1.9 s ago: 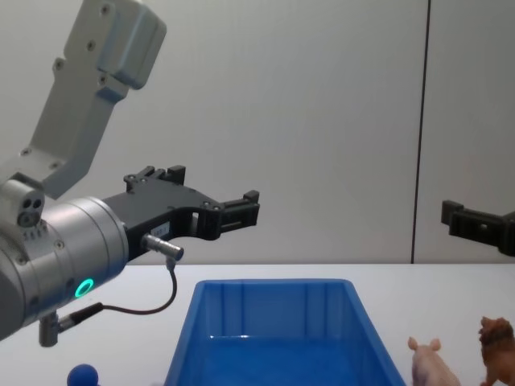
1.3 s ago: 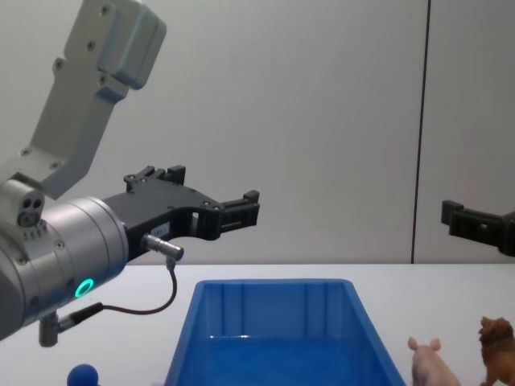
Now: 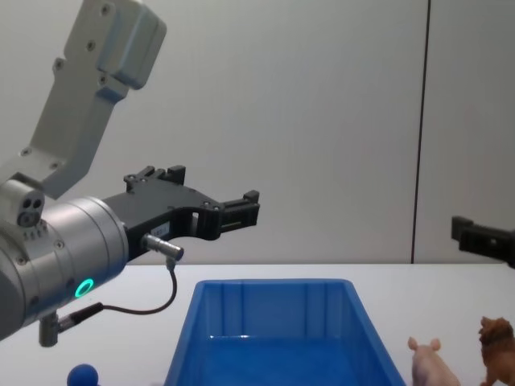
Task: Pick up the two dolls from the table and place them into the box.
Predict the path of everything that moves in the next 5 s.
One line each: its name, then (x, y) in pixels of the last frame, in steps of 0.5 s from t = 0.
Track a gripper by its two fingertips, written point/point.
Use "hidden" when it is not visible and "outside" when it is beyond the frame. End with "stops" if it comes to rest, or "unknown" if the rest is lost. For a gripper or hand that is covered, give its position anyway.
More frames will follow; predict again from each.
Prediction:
brown toy lion: (504, 356) (504, 356) (504, 356) (504, 356) (501, 338) (488, 301) (440, 279) (362, 322) (284, 365) (268, 373) (268, 373)
right gripper: (458, 226)/(513, 209) (475, 282)/(513, 265) (484, 328)/(513, 310) (493, 374)/(513, 356) (501, 357)/(513, 345) (492, 320)/(510, 309) (445, 274)/(481, 262) (379, 264)/(427, 249) (313, 253)/(374, 236) (353, 265)/(423, 245) (399, 292)/(473, 269)

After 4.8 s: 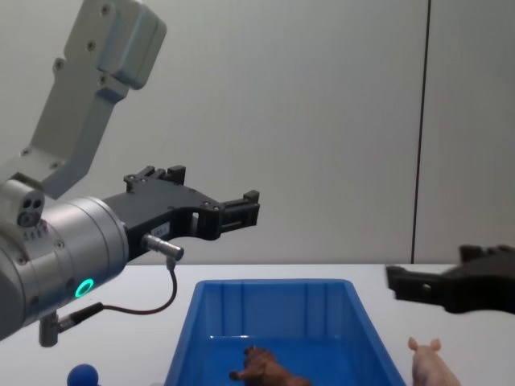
pink toy pig: (433, 371) (433, 371) (433, 371) (436, 369) (441, 367) (446, 357) (432, 289) (366, 302) (285, 336) (252, 343) (252, 343)
right gripper: (393, 276)/(468, 254) (408, 316)/(482, 291) (423, 356)/(496, 328) (434, 377)/(499, 354) (442, 384)/(493, 372) (457, 376)/(493, 364) (442, 310)/(479, 297) (380, 268)/(421, 254) (338, 262)/(395, 243) (356, 262)/(426, 242) (396, 261)/(470, 243)

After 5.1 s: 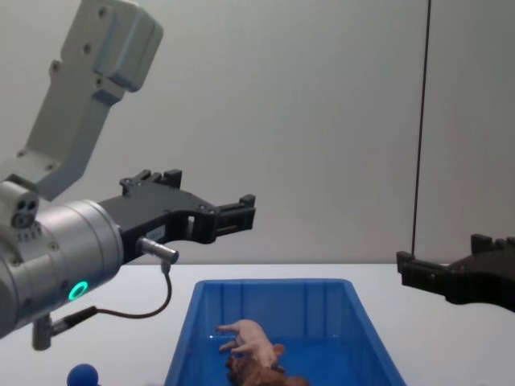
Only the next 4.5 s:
blue rounded toy: (84, 384) (84, 384) (84, 384) (84, 383) (84, 383) (85, 383) (107, 331) (177, 250) hidden hidden
left gripper: (175, 176)/(249, 203) (130, 212)/(204, 235) (88, 271)/(162, 290) (70, 317)/(136, 333) (73, 341)/(118, 353) (76, 366)/(101, 373) (96, 308)/(121, 313) (166, 228)/(189, 232) (228, 195)/(272, 206) (265, 176)/(322, 191)
right gripper: (403, 261)/(479, 244) (414, 261)/(490, 244) (418, 260)/(495, 244) stops

